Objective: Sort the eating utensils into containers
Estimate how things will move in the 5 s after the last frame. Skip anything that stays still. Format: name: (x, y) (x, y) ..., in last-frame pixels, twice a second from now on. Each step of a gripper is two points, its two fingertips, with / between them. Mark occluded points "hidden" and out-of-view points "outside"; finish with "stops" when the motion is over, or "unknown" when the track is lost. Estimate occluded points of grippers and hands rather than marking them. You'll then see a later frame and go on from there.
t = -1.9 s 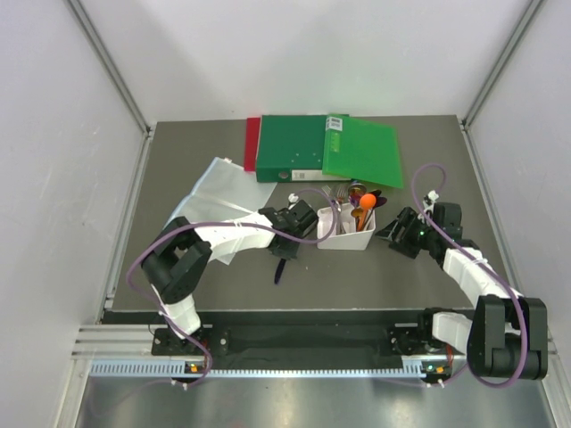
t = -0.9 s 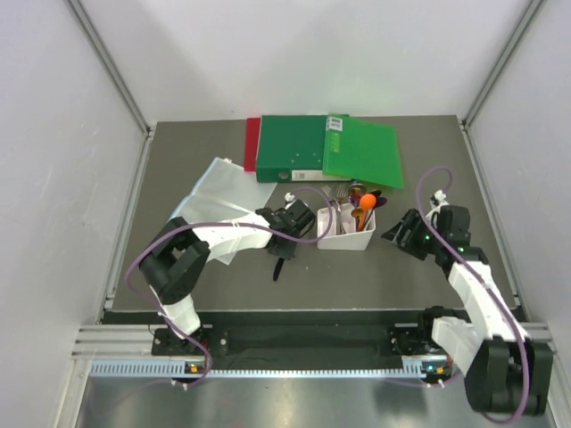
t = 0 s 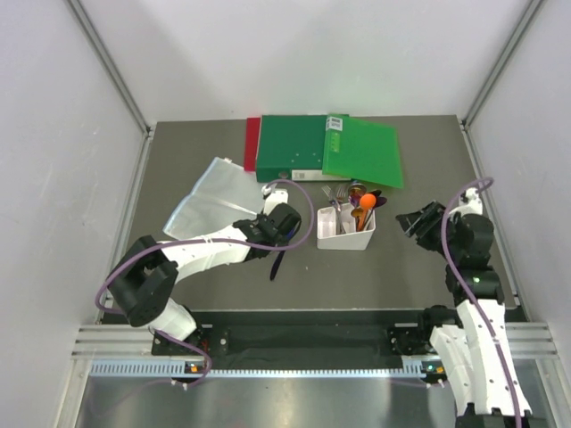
robot's left gripper: (274, 239)/(281, 239) (276, 245)/(284, 246) (273, 246)/(281, 246) (260, 242)/(271, 243) (232, 245)/(243, 243) (207, 239)/(217, 234) (194, 238)/(202, 233) (192, 237)/(200, 232) (191, 239)/(199, 234) (185, 237)/(194, 231) (181, 236)/(189, 229)
robot's right gripper: (399, 216)/(412, 224) (409, 189)/(422, 194) (336, 186)/(354, 184) (295, 236)/(314, 228) (282, 278)/(303, 270) (264, 262)/(285, 256) (270, 259)/(289, 256) (277, 251)/(292, 250) (279, 254)/(291, 254) (280, 255)/(290, 256) (284, 259)/(286, 259)

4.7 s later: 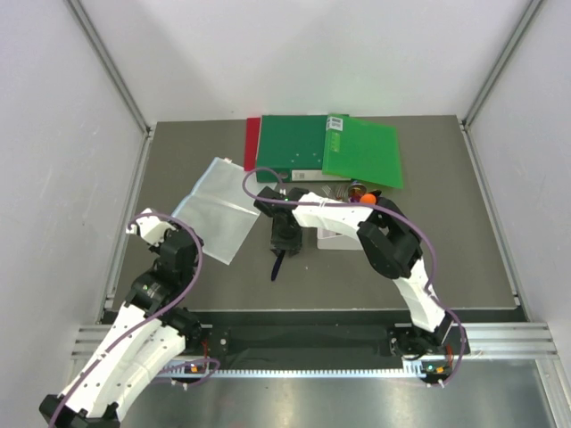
dark blue knife: (285, 249) (283, 250) (281, 252) (281, 252) (284, 251) (285, 251) (285, 251) (283, 247) (280, 240) stops
robot's right gripper: (279, 256)/(289, 257) (284, 261)/(287, 261) (281, 265)/(287, 264) (286, 265)/(286, 265) (288, 261)/(291, 260) (294, 259)/(295, 258) (295, 258)/(295, 257) (292, 250)/(293, 250) (281, 241)/(289, 235) (279, 241)/(285, 237) (280, 245)/(287, 240)

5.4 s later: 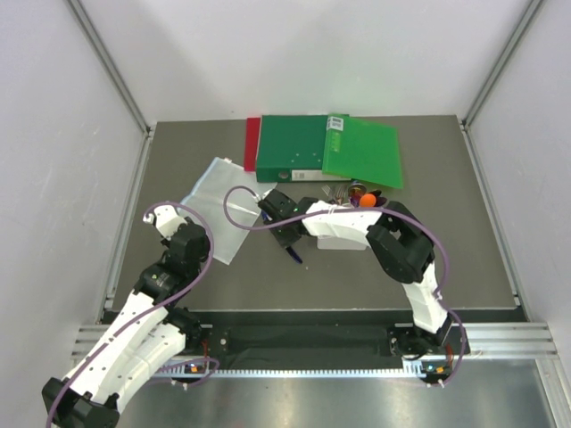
dark blue knife: (281, 237) (281, 237) (285, 239) (293, 243) (298, 245) (300, 245) (299, 240) (304, 218) (283, 222) (271, 227) (270, 227)
robot's left gripper: (193, 237)/(201, 233) (193, 237)/(201, 233) (194, 237)/(201, 233) (196, 237)/(204, 232) (224, 244)/(234, 240) (230, 238)/(241, 233) (200, 227)/(211, 219) (186, 229)/(198, 219) (187, 229)/(199, 221) (192, 231)/(205, 223) (193, 232)/(206, 224)
robot's right gripper: (287, 247)/(289, 245) (287, 247)/(288, 247) (291, 245)/(292, 245) (301, 248)/(302, 248) (307, 252)/(308, 252) (308, 250)/(308, 250) (306, 246)/(307, 245) (309, 223)/(309, 223) (321, 212)/(321, 212) (316, 215)/(316, 215) (285, 215)/(296, 207)

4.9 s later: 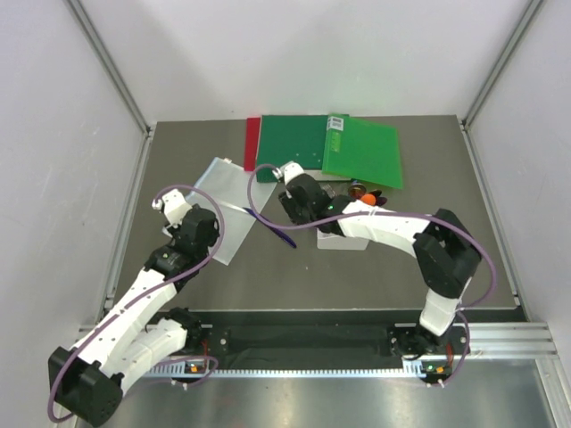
dark blue knife: (270, 227) (270, 227) (270, 227) (270, 227) (271, 228) (274, 231) (276, 232) (278, 232) (280, 231) stops
robot's right gripper: (292, 214)/(302, 207) (281, 233)/(294, 222) (271, 232)/(284, 220) (268, 234)/(278, 225) (274, 230)/(274, 230) (280, 237)/(281, 236) (281, 238)/(281, 237) (276, 239)/(276, 239) (274, 243)/(281, 235) (278, 236)/(285, 228) (280, 232)/(289, 225)

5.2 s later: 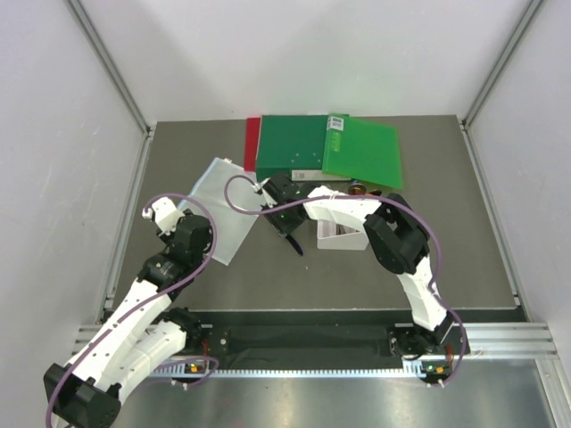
dark blue knife: (282, 229) (276, 234) (274, 237) (275, 236) (276, 235) (275, 235) (275, 235) (277, 235) (283, 234) (292, 232) (295, 233)
robot's right gripper: (281, 235)/(290, 228) (278, 233)/(278, 233) (278, 241)/(285, 235) (283, 241)/(287, 237) (278, 244)/(284, 238) (279, 239)/(280, 239) (279, 239)/(279, 238) (280, 237)/(280, 237) (286, 236)/(286, 236) (295, 235)/(295, 235) (297, 235)/(297, 235)

